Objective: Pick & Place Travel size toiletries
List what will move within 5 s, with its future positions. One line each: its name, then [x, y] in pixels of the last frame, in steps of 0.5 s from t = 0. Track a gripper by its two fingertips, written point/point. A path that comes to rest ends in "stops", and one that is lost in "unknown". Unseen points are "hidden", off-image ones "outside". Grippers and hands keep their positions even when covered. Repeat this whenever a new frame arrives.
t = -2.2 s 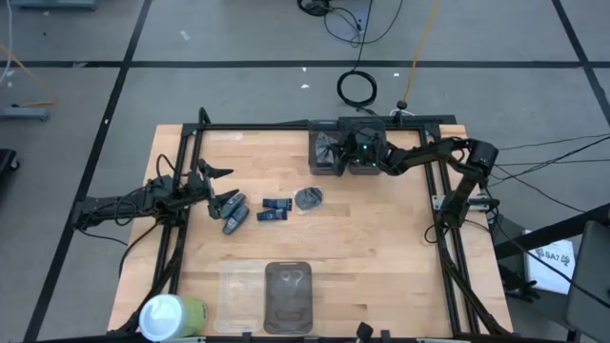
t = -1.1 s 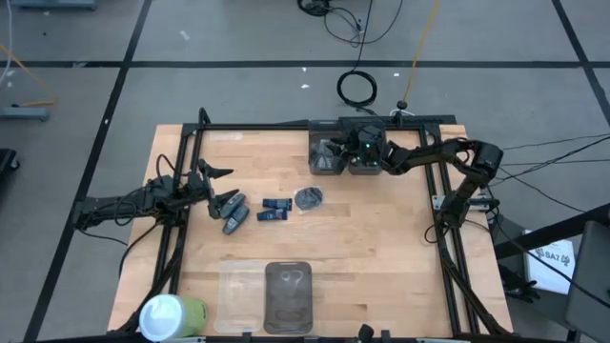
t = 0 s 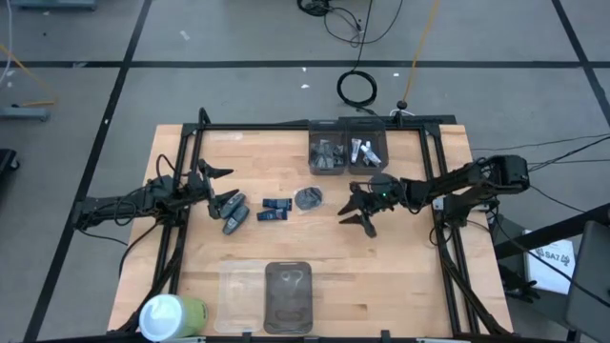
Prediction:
robot's right gripper: [338, 221]/[336, 215] [337, 208]/[338, 204] [333, 200]/[333, 200] [319, 187]/[319, 187] [319, 196]/[320, 195] [318, 201]/[321, 190] [318, 206]/[321, 191] [316, 204]/[318, 192] [316, 202]/[318, 194] stops

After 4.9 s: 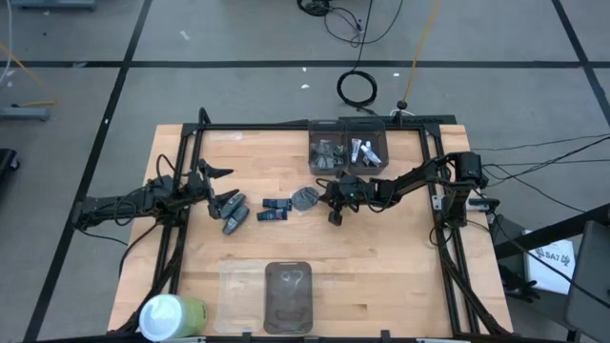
round gray item in clear wrapper: [305, 198] [308, 200] [313, 199] [320, 195] [324, 194] [326, 195] [327, 199] [324, 175] [329, 141] [327, 143] [328, 150]
robot's right gripper: [318, 198]/[318, 198] [321, 199]/[321, 199] [327, 197]/[327, 197] [332, 193]/[332, 193] [340, 188]/[340, 188] [343, 190]/[343, 190] [343, 198]/[343, 198] [340, 173]/[340, 173] [344, 142]/[344, 142] [339, 144]/[339, 144] [339, 145]/[339, 144]

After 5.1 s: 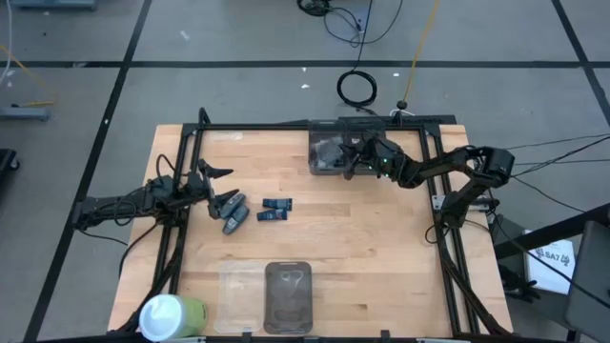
robot's right gripper: [339, 145]/[339, 144] [338, 145]/[339, 144] [330, 162]/[331, 158] [325, 192]/[324, 188] [326, 227]/[324, 222] [321, 215]/[321, 210] [349, 198]/[349, 193] [377, 191]/[377, 187] [383, 198]/[383, 193] stops

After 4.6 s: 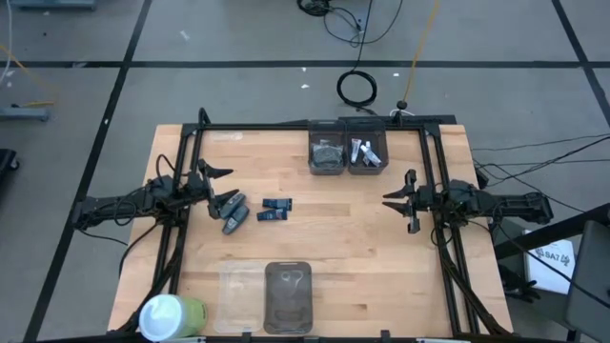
gray roll-on deodorant: [232, 206] [232, 206] [232, 206] [232, 206] [232, 206] [232, 206] [232, 206] [233, 204] [239, 201] [247, 223] [247, 265]
robot's left gripper: [234, 171]/[240, 189] [234, 170]/[240, 189] [231, 166]/[234, 182] [237, 174]/[241, 185] [221, 185]/[233, 197] [220, 197]/[233, 209] [218, 201]/[230, 213] [224, 201]/[231, 208] [234, 194]/[241, 203] [250, 221]/[252, 231] [245, 272]/[247, 283]

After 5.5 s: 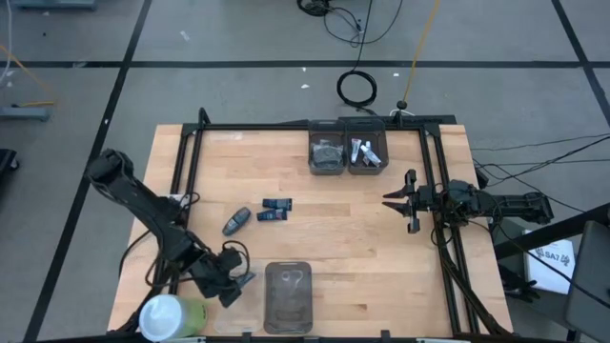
robot's left gripper: [234, 286]/[240, 294] [239, 279]/[246, 289] [240, 280]/[247, 290] [242, 279]/[250, 289] [249, 285]/[255, 299] [247, 250]/[254, 263] [228, 208]/[242, 219] [225, 207]/[239, 219] [228, 210]/[240, 224] [239, 215]/[251, 228] [236, 217]/[246, 229]

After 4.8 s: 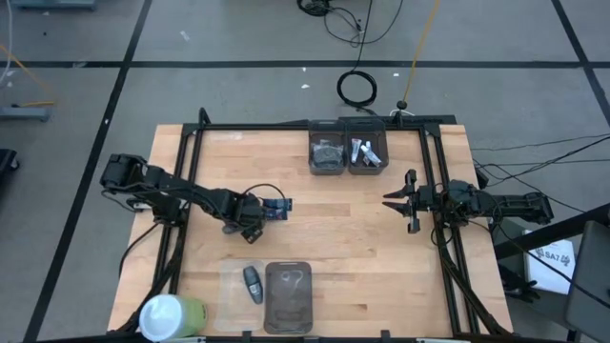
gray roll-on deodorant: [236, 221] [236, 222] [237, 225] [238, 233] [237, 258] [235, 293] [243, 316] stops
robot's left gripper: [239, 216]/[250, 229] [236, 220]/[243, 230] [240, 220]/[246, 230] [246, 227]/[251, 236] [249, 253]/[250, 263] [243, 285]/[250, 291] [244, 290]/[250, 292] [253, 295]/[255, 298] [252, 248]/[249, 254] [233, 203]/[230, 211] [243, 202]/[241, 209]

